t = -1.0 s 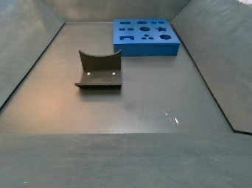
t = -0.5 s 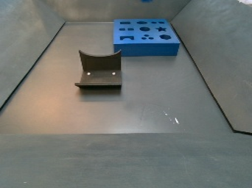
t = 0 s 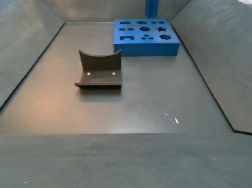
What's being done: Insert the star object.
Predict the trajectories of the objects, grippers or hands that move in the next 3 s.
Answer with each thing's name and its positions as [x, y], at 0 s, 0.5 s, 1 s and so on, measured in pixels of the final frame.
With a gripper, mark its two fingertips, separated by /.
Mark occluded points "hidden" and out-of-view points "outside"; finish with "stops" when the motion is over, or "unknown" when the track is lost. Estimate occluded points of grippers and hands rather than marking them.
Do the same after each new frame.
blue star peg: [152, 8] [153, 13] [157, 14] [161, 16] [163, 19] [162, 22] [160, 25]
robot gripper: outside [147, 8]/[161, 6] [152, 10]/[165, 8] [156, 13]/[169, 11] [158, 17]/[171, 14] [157, 21]/[169, 19] [154, 26]/[166, 23]

